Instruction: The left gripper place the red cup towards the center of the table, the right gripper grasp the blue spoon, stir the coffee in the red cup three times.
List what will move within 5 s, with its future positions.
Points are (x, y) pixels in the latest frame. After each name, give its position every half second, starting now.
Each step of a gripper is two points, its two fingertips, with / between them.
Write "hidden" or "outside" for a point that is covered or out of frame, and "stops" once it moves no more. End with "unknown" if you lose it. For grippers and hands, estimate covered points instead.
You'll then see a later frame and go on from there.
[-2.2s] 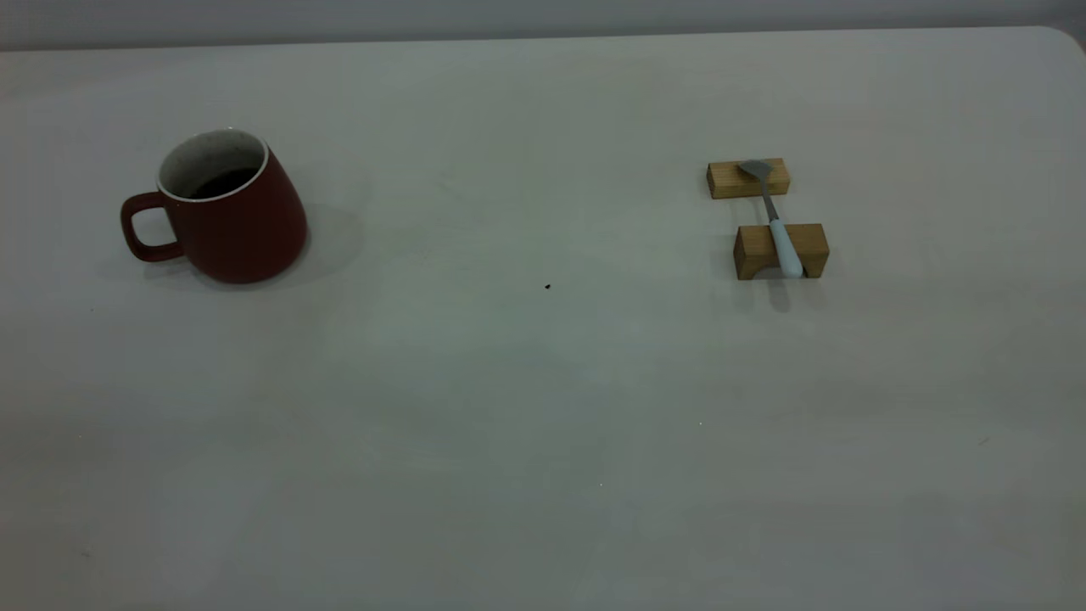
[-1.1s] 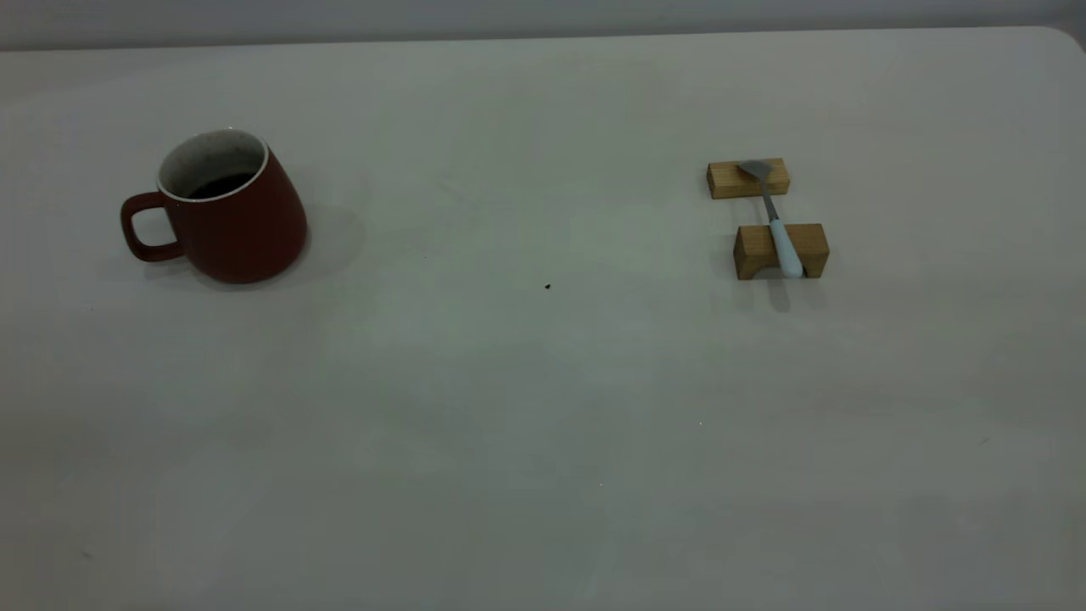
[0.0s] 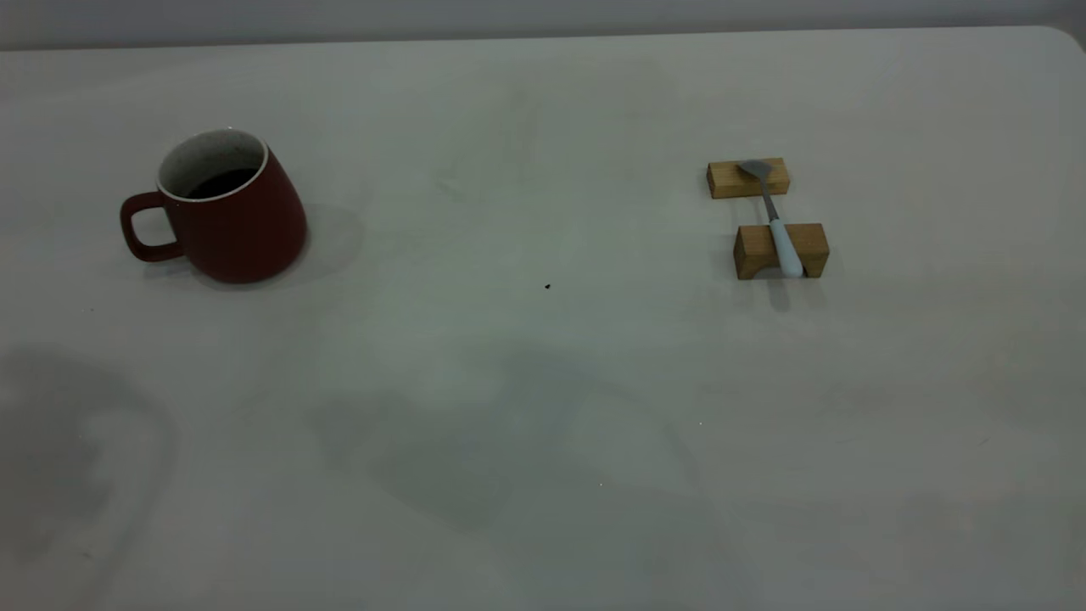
red cup: (222, 205) (222, 205) (222, 205) (222, 205) (231, 206) (287, 209) (354, 217) (422, 226) (446, 229) stops
robot's left gripper: outside outside (67, 132)/(94, 184) (126, 175)/(141, 224) (150, 208)/(154, 226) (219, 210)/(223, 227) (329, 225)/(332, 244) (378, 221)/(381, 240) (373, 208)/(376, 247) (284, 61)/(310, 123) outside

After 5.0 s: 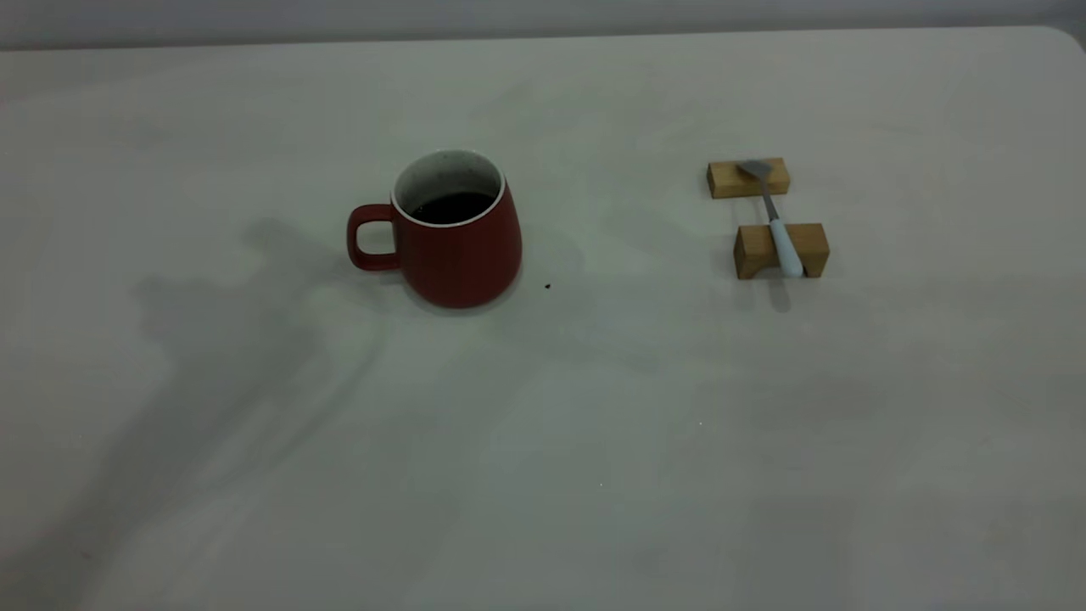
robot's right gripper: outside outside outside outside outside outside outside outside outside (953, 183)/(1046, 173) (823, 276)/(897, 259)

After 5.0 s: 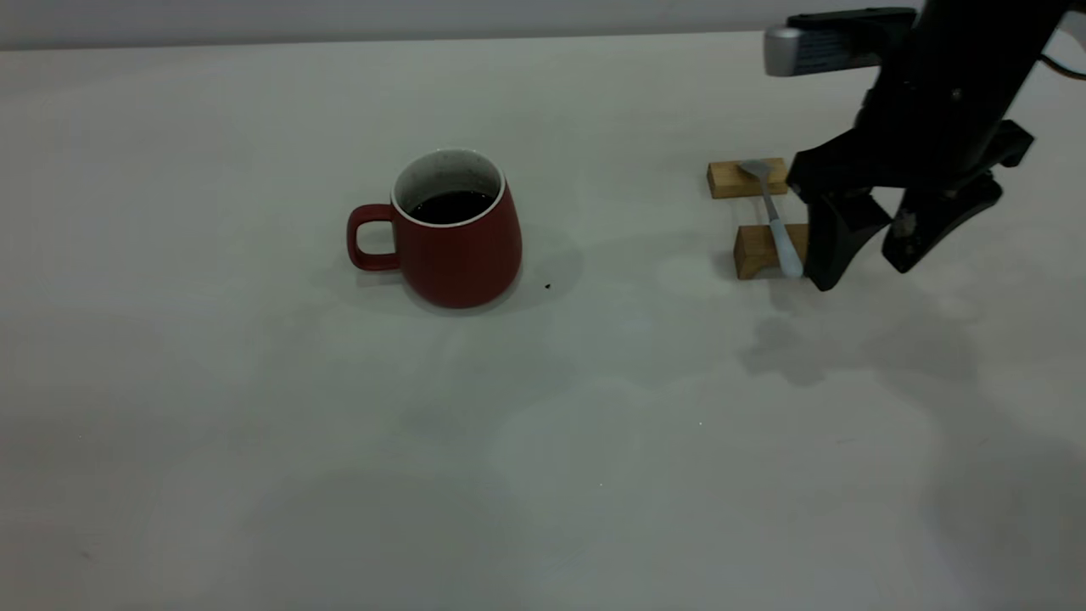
blue-handled spoon: (774, 219) (774, 219) (774, 219) (772, 215) (769, 209) (769, 150) hidden hidden (426, 122) (416, 160) (433, 175)
robot's right gripper: (820, 278)/(893, 259) (783, 277)/(850, 259) (779, 282)/(843, 261) (775, 287)/(835, 267) (796, 274)/(822, 264) (805, 219)/(820, 216) outside/(591, 17) outside (354, 38)/(351, 54) (348, 81)/(344, 94) (376, 98)/(373, 109)

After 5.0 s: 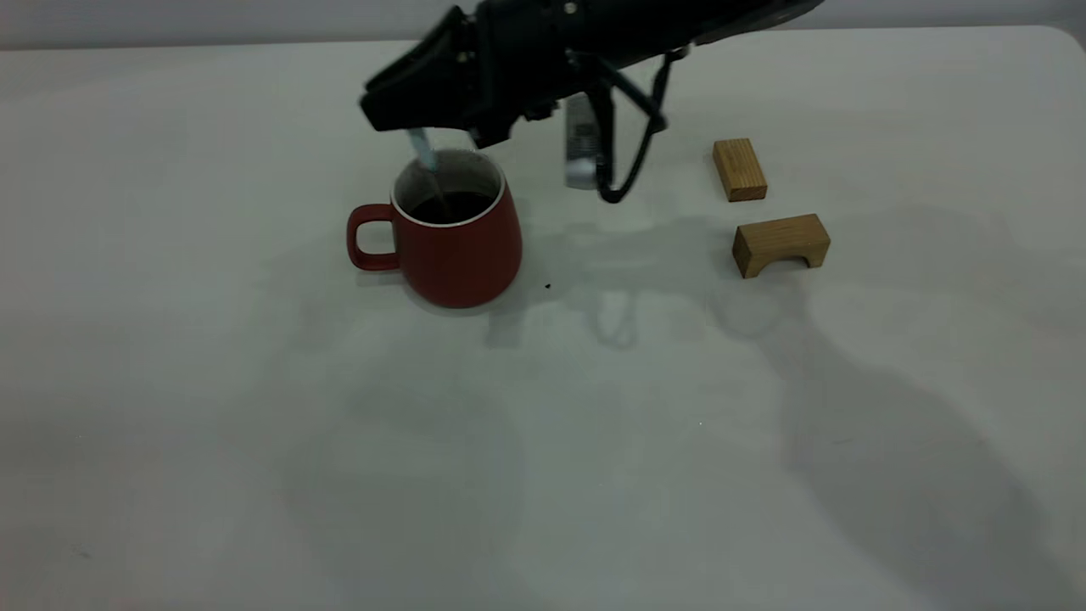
blue-handled spoon: (433, 175) (452, 151) (423, 166) (448, 182) (432, 190) (416, 199) stops
robot's right gripper: (376, 98)/(373, 109) (415, 80)/(413, 93) (364, 81)/(362, 96) (372, 108)/(370, 121) (388, 115)/(388, 130) (382, 110)/(382, 136) (385, 44)/(401, 108) outside outside outside outside

